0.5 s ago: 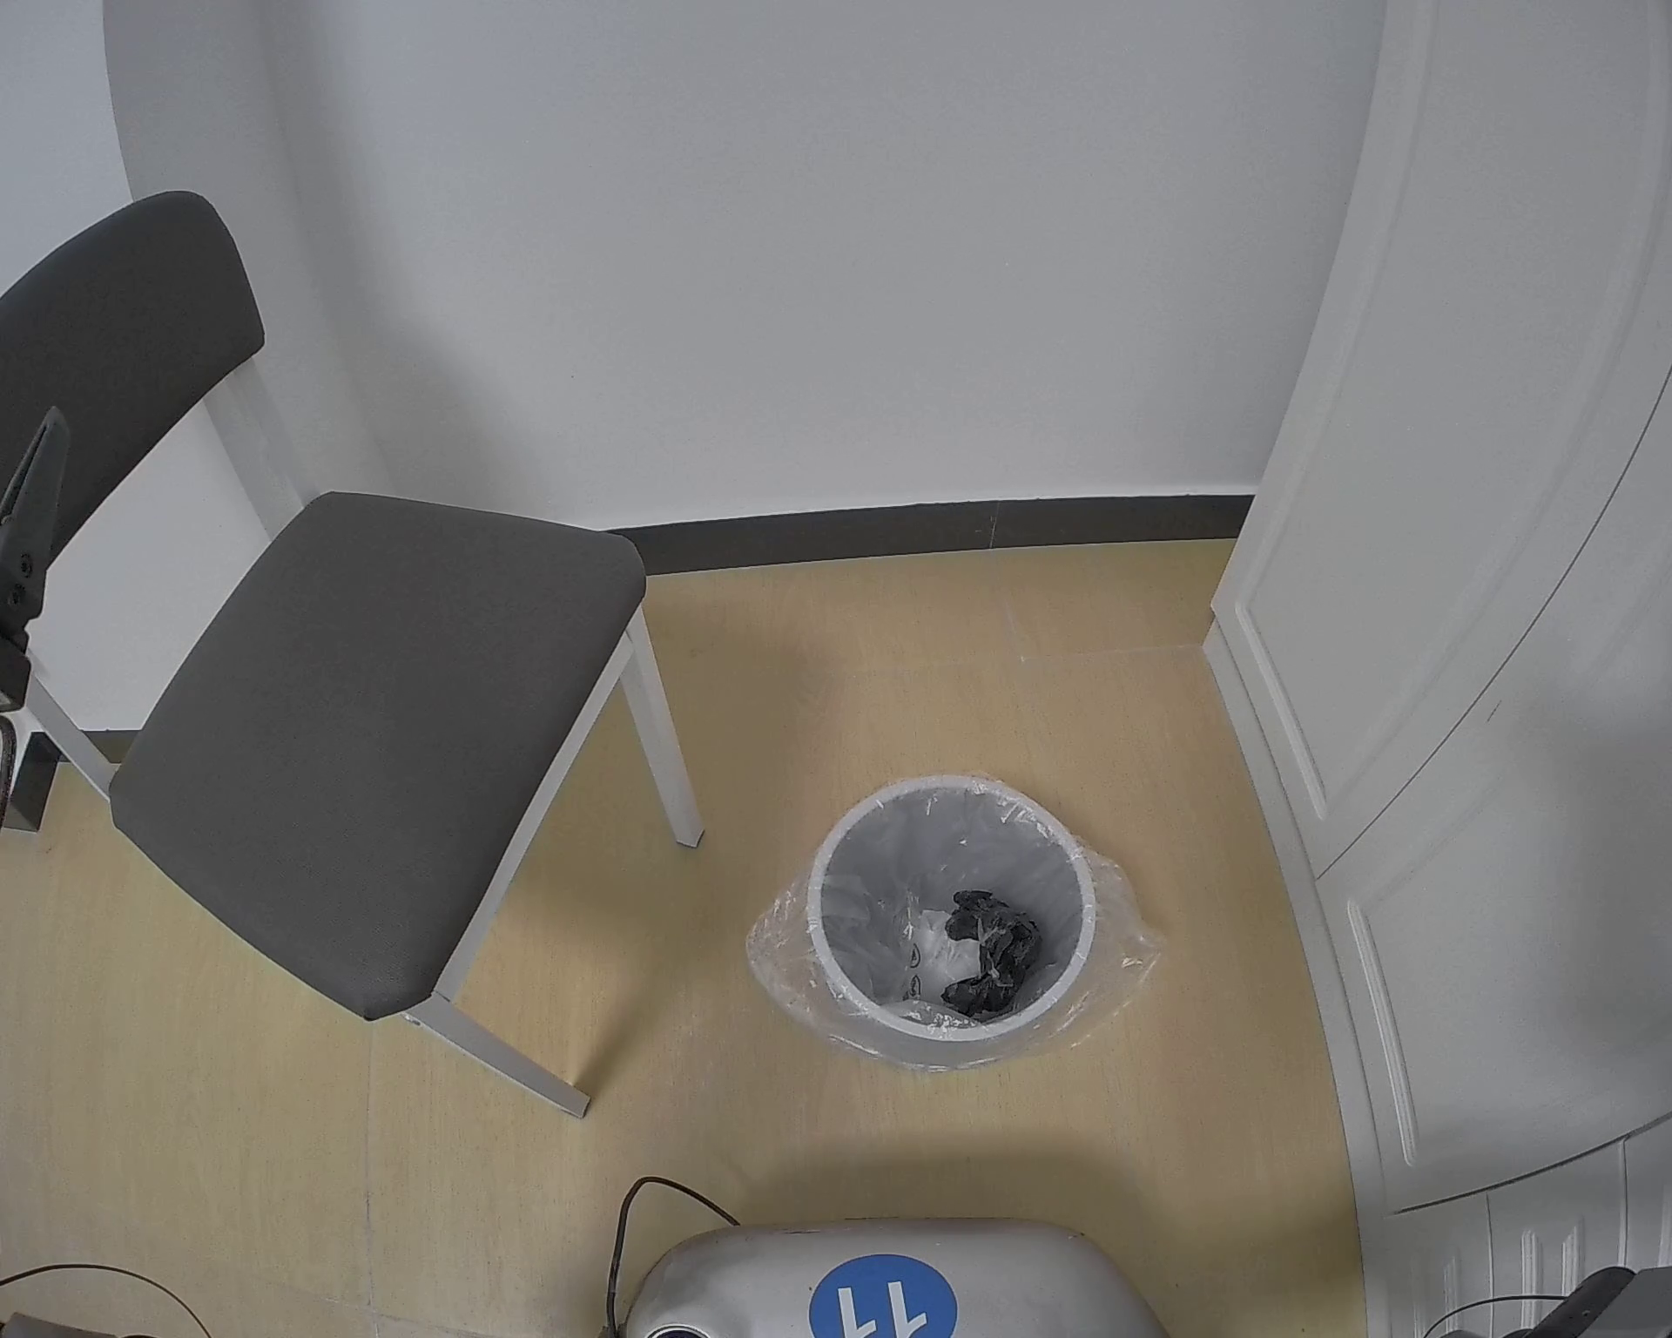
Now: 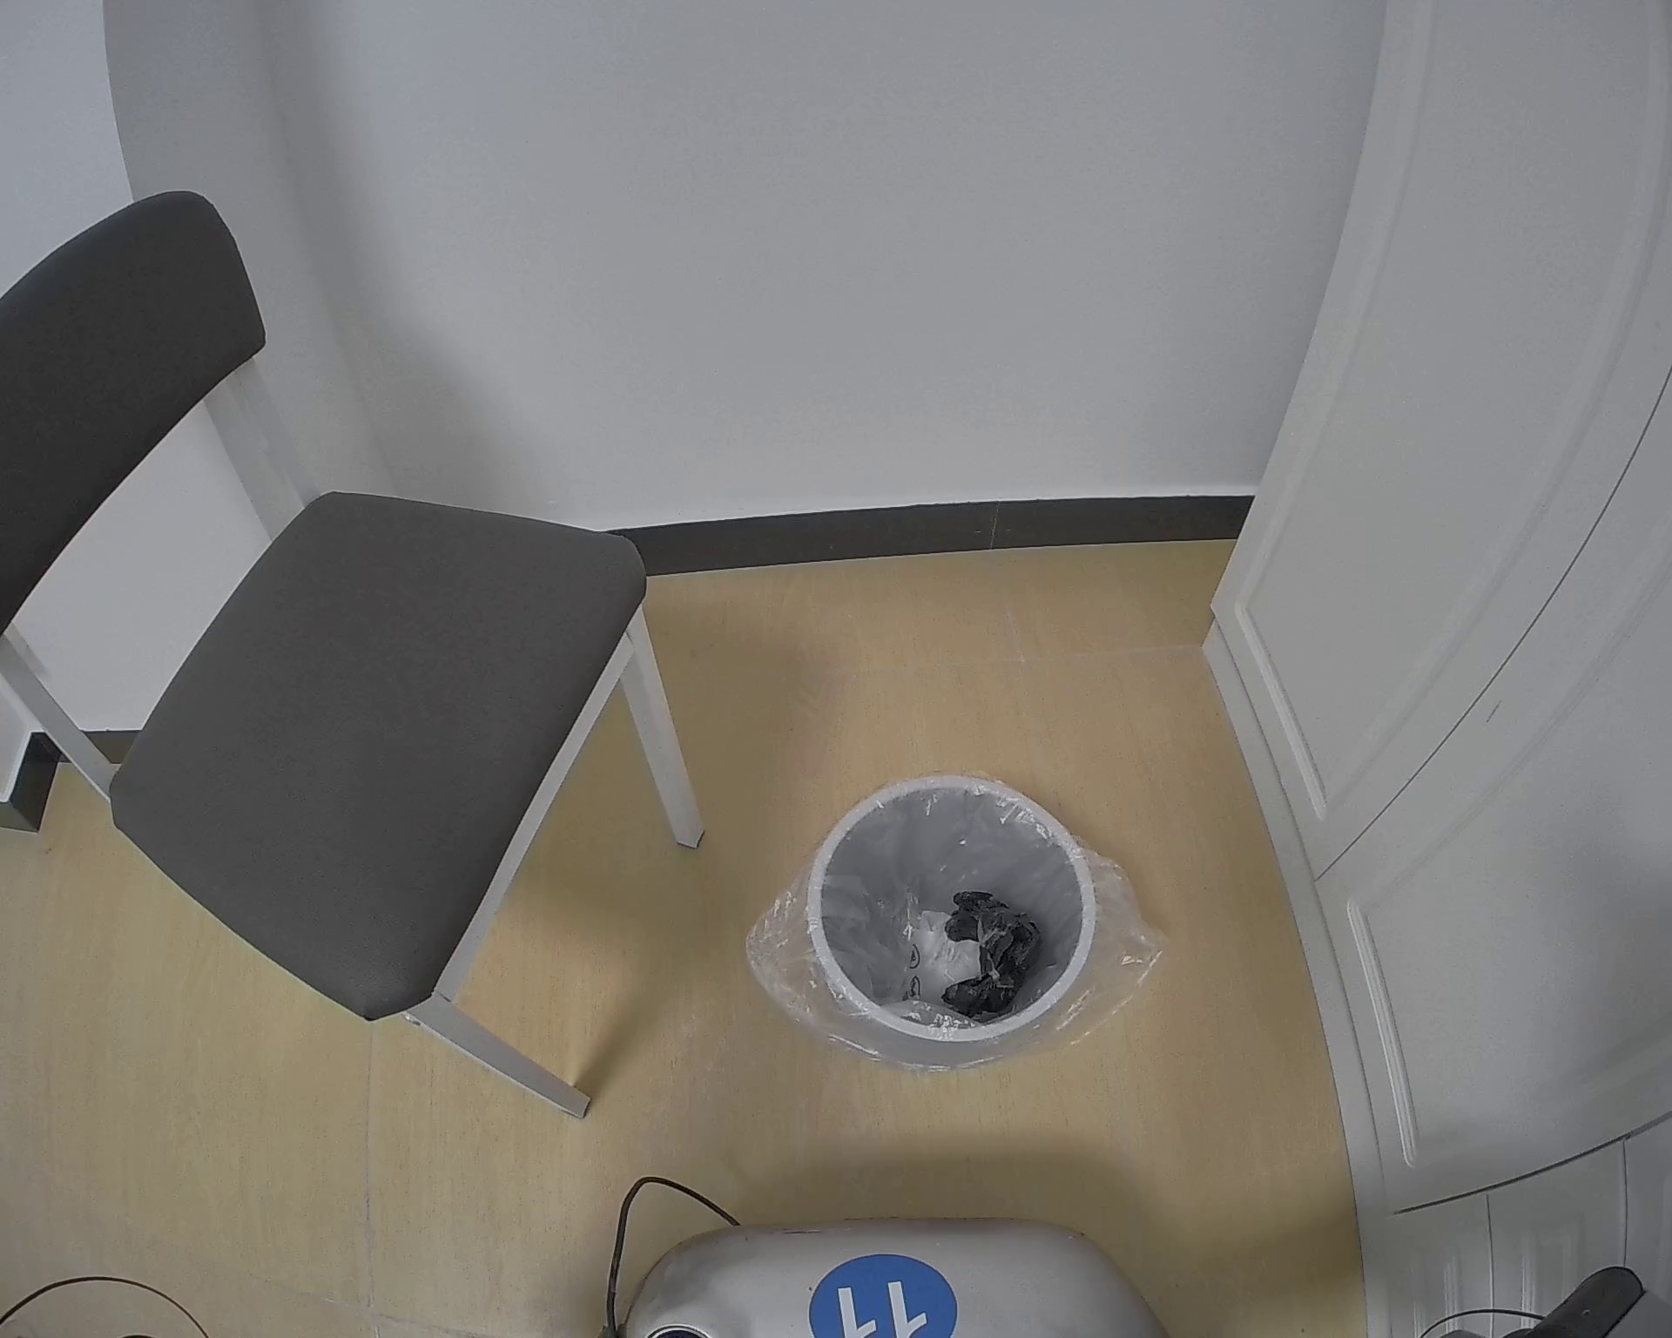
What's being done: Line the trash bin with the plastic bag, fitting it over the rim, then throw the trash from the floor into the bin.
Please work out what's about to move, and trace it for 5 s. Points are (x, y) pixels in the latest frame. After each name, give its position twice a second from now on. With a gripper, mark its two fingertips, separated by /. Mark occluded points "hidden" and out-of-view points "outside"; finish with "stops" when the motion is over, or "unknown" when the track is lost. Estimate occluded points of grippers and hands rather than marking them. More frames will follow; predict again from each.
robot's left gripper: outside outside outside outside/(23, 1046) (11, 1098)/(115, 1123) (76, 1120)/(200, 1188) stops
robot's right gripper: outside outside outside outside outside outside (1616, 1077)/outside (1567, 1128)/(1658, 1059) (1586, 1108)/(1669, 1062) (1558, 1137)/(1649, 1076) (1557, 1139)/(1647, 1077)

